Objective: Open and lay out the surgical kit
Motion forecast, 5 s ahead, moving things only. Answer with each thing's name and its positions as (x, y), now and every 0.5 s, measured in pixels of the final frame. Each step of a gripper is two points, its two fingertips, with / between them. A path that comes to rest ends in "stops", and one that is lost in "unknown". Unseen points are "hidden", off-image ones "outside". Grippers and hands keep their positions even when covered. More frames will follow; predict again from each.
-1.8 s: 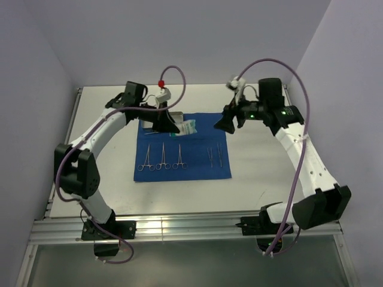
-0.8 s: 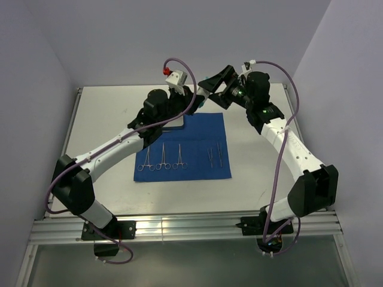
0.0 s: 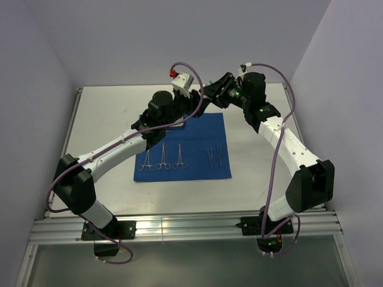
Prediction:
white and green packet: (207, 93) (217, 100) (211, 112) (209, 122) (210, 125) stops
left gripper: (206, 105)/(208, 99) (173, 105)/(179, 89) (156, 119)/(167, 113) (150, 130)/(163, 129) (150, 137)/(163, 137) (144, 135)/(155, 135) (138, 136)/(146, 134) (140, 136)/(146, 133) (143, 135)/(148, 132) (146, 136)/(150, 132) (149, 137)/(152, 132)
right gripper: (203, 89)/(208, 96) (211, 98)/(218, 102) (207, 112)/(214, 113) (205, 122)/(213, 121) (203, 124)/(217, 123) (201, 116)/(220, 116) (206, 99)/(222, 100) (209, 93)/(225, 94) stops

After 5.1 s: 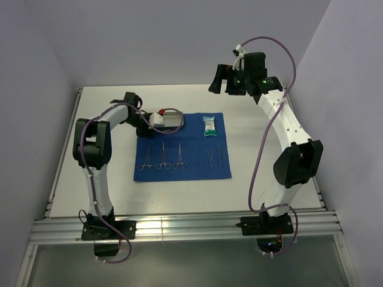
long steel tweezers: (158, 132) (158, 133) (158, 135) (159, 134) (164, 131) (177, 137) (186, 142) (191, 145) (191, 143) (191, 140) (191, 132)
left gripper: (150, 137)/(153, 132) (151, 136)/(153, 133) (151, 137)/(153, 135) (151, 136)/(152, 133) (157, 132)/(158, 129) (171, 136)/(172, 134) (181, 140)/(183, 138) (187, 143)/(189, 141) (181, 148)/(191, 135) (172, 139)/(182, 114) (172, 105)/(162, 91)
right gripper: (210, 92)/(227, 94) (210, 93)/(227, 94) (210, 93)/(227, 95) (210, 97)/(228, 98) (214, 110)/(227, 112) (208, 127)/(218, 129) (197, 137)/(207, 138) (191, 144)/(200, 146) (191, 146)/(196, 147) (192, 144)/(194, 145) (189, 137)/(192, 138)

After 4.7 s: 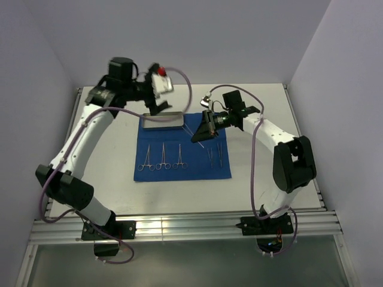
long steel tweezers: (193, 136) (190, 128) (187, 121) (184, 113) (183, 115) (182, 117) (177, 119) (179, 125) (181, 127) (181, 127) (186, 132)
left gripper: (171, 106)/(159, 90) (173, 103)/(165, 91) (175, 100)/(171, 93) (176, 98)/(177, 95) (180, 100)/(180, 97) (181, 101)/(181, 99) (174, 104)/(174, 101) (176, 112)/(176, 110) (178, 113)/(178, 111) (178, 113)/(178, 111) (170, 116)/(184, 105)
right gripper: (191, 141)/(194, 142) (188, 133)/(190, 135) (184, 126)/(185, 128) (180, 119)/(181, 121) (179, 120)/(180, 122) (178, 120)/(178, 124) (191, 111)/(196, 114) (187, 128)/(194, 130) (183, 134)/(189, 135) (183, 136)/(185, 137) (188, 142)/(190, 144)

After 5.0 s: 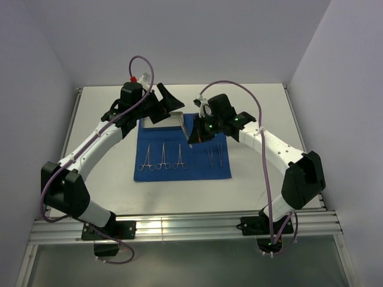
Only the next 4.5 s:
long steel tweezers: (186, 132) (196, 140) (198, 148) (198, 153) stops
left gripper: (171, 116)/(184, 105) (148, 103)/(156, 93) (139, 99)/(144, 91) (140, 100)/(145, 92) (140, 100)/(146, 93) (140, 101)/(146, 94) (140, 101)/(146, 95) (140, 105)/(147, 99) (137, 113)/(146, 108) (133, 117)/(143, 112)
right gripper: (188, 142)/(190, 143) (196, 150)/(198, 151) (198, 158)/(200, 158) (197, 162)/(200, 163) (197, 163)/(201, 163) (197, 163)/(201, 163) (197, 163)/(203, 163) (200, 150)/(211, 151) (224, 129)/(238, 132) (254, 134)/(267, 139)

